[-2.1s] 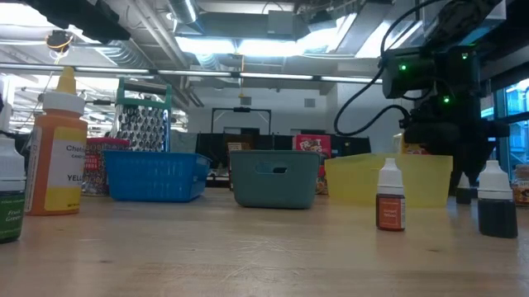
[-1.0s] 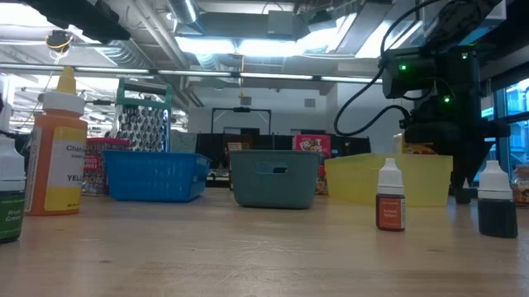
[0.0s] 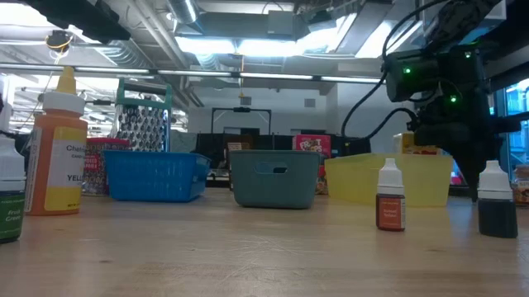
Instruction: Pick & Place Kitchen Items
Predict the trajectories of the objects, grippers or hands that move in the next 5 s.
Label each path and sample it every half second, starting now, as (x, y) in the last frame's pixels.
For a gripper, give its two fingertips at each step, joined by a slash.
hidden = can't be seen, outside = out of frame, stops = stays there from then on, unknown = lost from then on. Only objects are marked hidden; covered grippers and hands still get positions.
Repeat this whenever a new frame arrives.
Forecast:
small dark dropper bottle with white cap: (479, 189) (475, 152) (430, 130) (358, 117) (286, 105) (271, 127) (270, 156) (272, 173) (273, 178) (273, 179) (274, 183)
robot's right gripper: (473, 187)/(479, 185) (468, 151)/(474, 150) (422, 99)/(427, 102) (340, 73)/(341, 79) (279, 95)/(280, 100) (271, 126)/(272, 128) (267, 156)/(268, 158) (270, 171)/(271, 172) (270, 180)/(271, 181) (271, 183)/(271, 183) (272, 188)/(273, 187)

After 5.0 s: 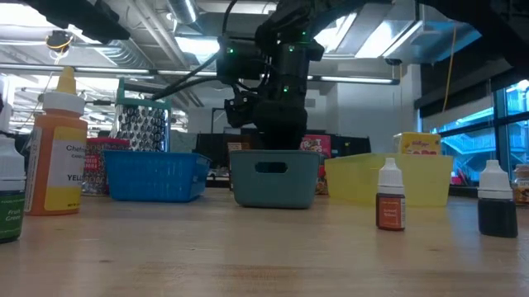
robot's left gripper: (127, 38)/(115, 31) (127, 38)/(115, 31) (127, 38)/(115, 31) (127, 38)/(115, 31) (127, 38)/(115, 31) (127, 38)/(115, 31) (127, 38)/(115, 31) (124, 39)/(109, 32) (123, 38)/(103, 29) (131, 42)/(114, 33) (139, 50)/(126, 41)
robot's right gripper: (272, 188)/(273, 187) (272, 187)/(273, 186) (267, 185)/(268, 185) (262, 183)/(264, 183) (259, 179)/(261, 179) (255, 145)/(256, 148) (279, 116)/(281, 121) (290, 81)/(292, 88) (293, 72)/(294, 81) (298, 58)/(297, 69) (300, 46)/(299, 59)

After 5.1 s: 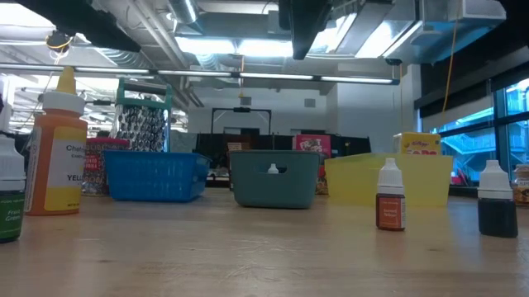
robot's left gripper: (139, 50)/(125, 42) (115, 63)/(90, 53) (115, 82)/(93, 79) (112, 86)/(92, 84) (107, 102)/(80, 103) (110, 115)/(83, 116) (110, 129)/(81, 130) (111, 141)/(82, 142) (110, 152)/(79, 153) (105, 157)/(81, 158) (97, 156)/(73, 157)
robot's right gripper: (301, 46)/(299, 58) (288, 40)/(288, 51) (284, 35)/(284, 44) (284, 34)/(283, 43) (283, 34)/(282, 42) stops

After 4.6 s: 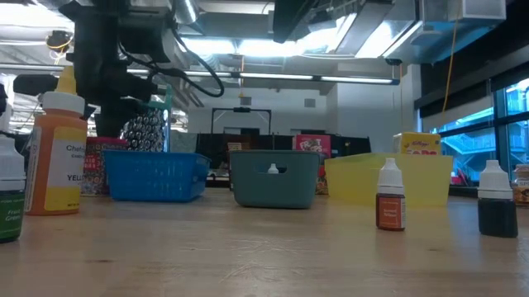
sprinkles jar with red lid: (102, 167) (93, 165) (111, 131) (128, 97) (150, 77) (176, 91) (190, 111) (175, 120) (182, 122) (183, 124) (177, 133)
robot's left gripper: (105, 157)/(81, 158) (96, 155)/(72, 157) (108, 123)/(86, 124) (128, 87)/(110, 85) (150, 70)/(133, 66) (179, 99)/(164, 97) (187, 107)/(177, 101) (174, 117)/(165, 111) (180, 118)/(172, 113) (181, 122)/(173, 116) (174, 130)/(166, 127)
robot's right gripper: (280, 33)/(279, 41) (278, 32)/(278, 41) (291, 35)/(290, 43) (319, 22)/(315, 28) outside outside outside outside stops

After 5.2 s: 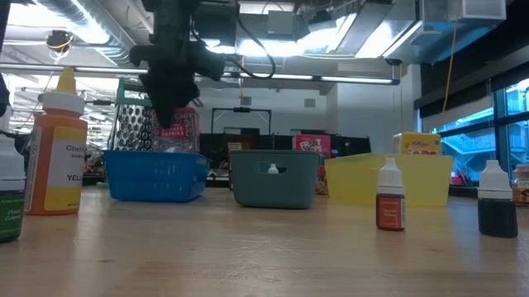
sprinkles jar with red lid: (175, 136) (174, 144) (175, 146) (170, 156) (171, 158) (172, 159) (171, 163) (170, 167) stops
robot's left gripper: (174, 130)/(166, 127) (172, 139)/(163, 135) (175, 139)/(166, 135) (170, 152)/(160, 150) stops

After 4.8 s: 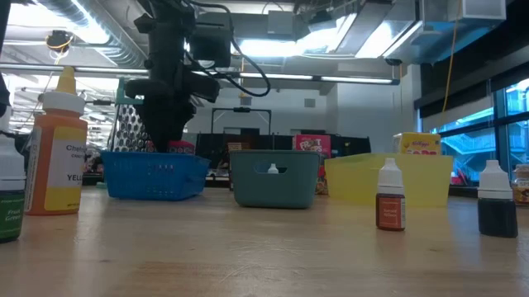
robot's left gripper: (174, 152)/(163, 152) (177, 145)/(167, 145) (178, 134)/(167, 133) (173, 90)/(165, 86) (140, 54)/(130, 40) (100, 54)/(84, 38) (91, 42)/(70, 25) (53, 31)/(38, 7) (68, 17)/outside (76, 17)/outside (19, 27)/outside

